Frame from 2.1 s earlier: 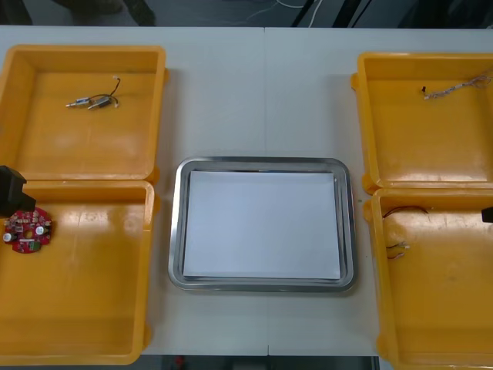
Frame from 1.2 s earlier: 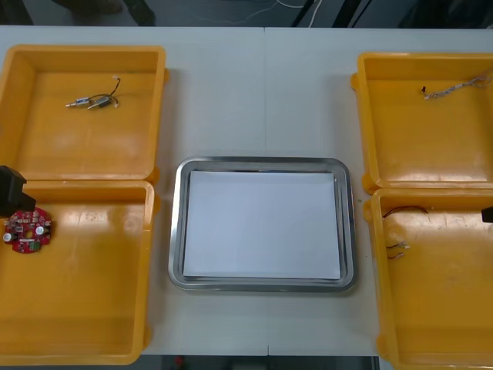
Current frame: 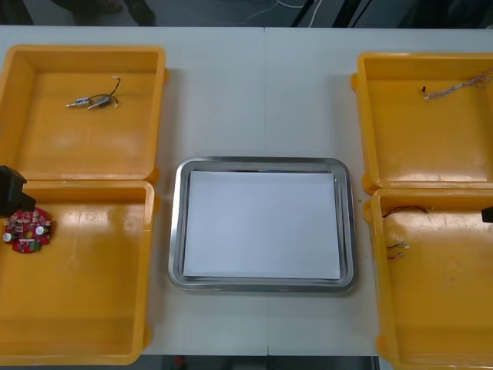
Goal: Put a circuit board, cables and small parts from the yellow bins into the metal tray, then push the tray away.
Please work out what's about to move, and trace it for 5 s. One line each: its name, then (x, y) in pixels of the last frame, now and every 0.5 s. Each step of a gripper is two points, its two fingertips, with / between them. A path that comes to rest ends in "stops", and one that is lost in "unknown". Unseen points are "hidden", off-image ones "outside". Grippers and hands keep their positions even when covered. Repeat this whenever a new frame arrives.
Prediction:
robot's left gripper: (31, 207)/outside (31, 207)/outside (31, 207)/outside (31, 207)/outside (31, 207)/outside (30, 214)/outside (28, 223)/outside (34, 226)/(5, 231) (34, 230)/(6, 232) (31, 225)/(3, 228) (41, 235)/(14, 237)
robot's right gripper: (483, 217)/outside (483, 217)/outside (483, 217)/outside (483, 217)/outside (483, 217)/outside (489, 215)/outside outside (491, 215)/outside (464, 223)/(491, 242) (436, 232)/(458, 254) (425, 246)/(444, 269)

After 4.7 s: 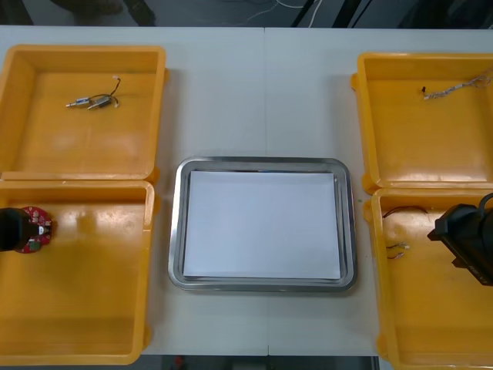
red circuit board: (27, 230) (27, 230) (27, 230) (27, 230) (27, 230) (30, 229) (29, 229) (24, 225) (37, 216) (65, 204) (92, 193)
robot's left gripper: (35, 230)/(8, 233) (44, 236)/(18, 239) (48, 238)/(23, 241) (53, 242)/(28, 244) (54, 245)/(30, 246) (46, 245)/(40, 246) (44, 245)/(40, 245) (36, 246)/(32, 246) (29, 247)/(24, 246) (45, 230)/(40, 229) (98, 218)/(93, 217)
robot's right gripper: (431, 238)/(453, 260) (421, 244)/(437, 269) (411, 233)/(425, 257) (400, 231)/(414, 254) (392, 234)/(404, 257) (389, 238)/(402, 261) (391, 241)/(403, 264) (391, 240)/(404, 263) (391, 242)/(403, 265) (396, 252)/(397, 255) (407, 248)/(409, 250)

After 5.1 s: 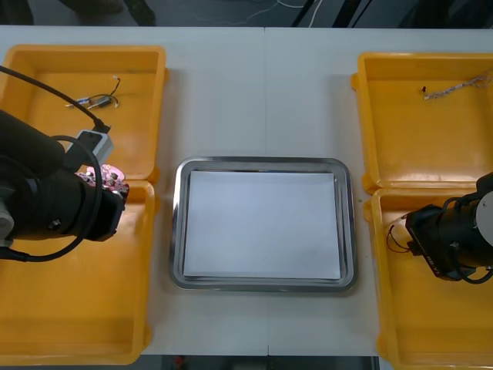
red circuit board: (101, 190) (141, 193) (196, 210) hidden hidden hidden hidden hidden (213, 248) stops
red, black and yellow wire harness: (408, 229) (422, 240) (442, 257) (456, 269) (455, 276) (451, 279) stops
robot's left gripper: (107, 217)/(102, 216) (150, 222)/(146, 221) (203, 224)/(198, 223) (220, 249)/(215, 248) (222, 261)/(217, 261) (226, 263)/(222, 262) (225, 270)/(220, 269) (235, 269)/(209, 266) (239, 257)/(213, 255) (208, 212)/(179, 216) (157, 166)/(128, 168)
robot's right gripper: (411, 248)/(413, 251) (430, 260)/(432, 263) (455, 284)/(457, 287) (475, 299)/(477, 302) (477, 302)/(480, 307) (471, 289)/(491, 317) (468, 276)/outside (466, 256)/outside (467, 256)/outside (452, 257)/(481, 261) (442, 271)/(470, 274)

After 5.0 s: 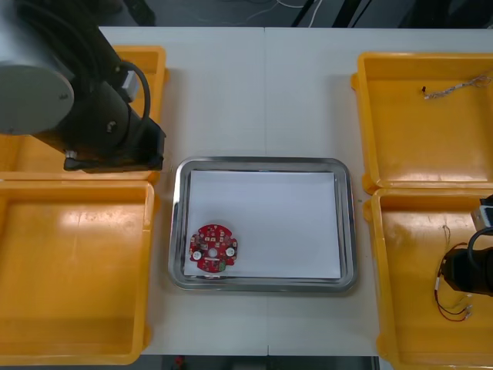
red, black and yellow wire harness: (451, 279) (451, 279) (451, 279) (451, 279) (452, 279) (461, 277) (465, 260) (464, 234) (463, 208) hidden hidden
robot's left gripper: (157, 166)/(128, 168) (111, 137)/(82, 143) (89, 124)/(62, 126) (79, 132)/(56, 128) (71, 125)/(49, 118) (75, 111)/(57, 99) (75, 111)/(60, 97) (84, 106)/(69, 92) (84, 106)/(68, 92) (88, 109)/(71, 96) (89, 115)/(74, 100)
robot's right gripper: (442, 271)/(470, 274) (433, 272)/(459, 278) (427, 278)/(453, 284) (423, 280)/(448, 286) (433, 284)/(438, 285) (438, 284)/(438, 284) (476, 273)/(477, 274) (476, 249)/(477, 249) (475, 214)/(476, 214) (412, 217)/(413, 216) (369, 232)/(369, 231)

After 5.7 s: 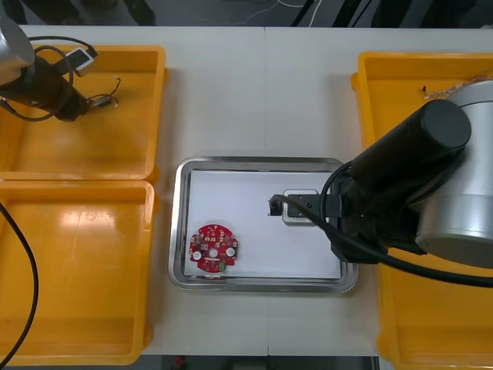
small silver solenoid with wire: (88, 101) (90, 103) (91, 106) (82, 93) (74, 86) (76, 92) (87, 88) (105, 89) (151, 111) (195, 141) hidden
robot's left gripper: (87, 112)/(74, 100) (82, 109)/(79, 105) (89, 117)/(85, 114) (77, 114)/(74, 110) (66, 98)/(61, 95) (64, 113)/(58, 109) (66, 120)/(59, 118) (86, 109)/(80, 106) (140, 134)/(133, 133) (193, 166)/(186, 164) (204, 193)/(197, 191)
robot's right gripper: (332, 226)/(332, 225) (313, 245)/(313, 245) (303, 244)/(303, 243) (301, 256)/(301, 255) (300, 261)/(302, 246) (300, 264)/(302, 238) (320, 250)/(324, 223) (333, 193)/(348, 170) (378, 144)/(403, 133) (446, 119)/(475, 119) (477, 131)/outside

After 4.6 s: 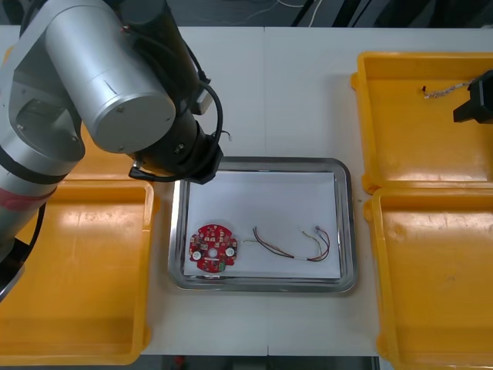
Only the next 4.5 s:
small silver solenoid with wire: (204, 148) hidden hidden (223, 184) (225, 188) (226, 193) stops
robot's left gripper: (198, 173)/(191, 172) (207, 193)/(200, 192) (217, 199)/(211, 198) (222, 197)/(216, 195) (222, 201)/(216, 199) (230, 204)/(207, 198) (228, 202)/(205, 196) (212, 187)/(186, 184) (186, 152)/(159, 148) (148, 120)/(122, 119)
robot's right gripper: (456, 120)/(485, 121) (478, 135)/outside (484, 121)/outside (464, 107)/(491, 112) (455, 95)/(481, 102) (449, 87)/(474, 93) (445, 81)/(469, 87) (435, 85)/(458, 91) (427, 90)/(450, 95) (426, 87)/(449, 92)

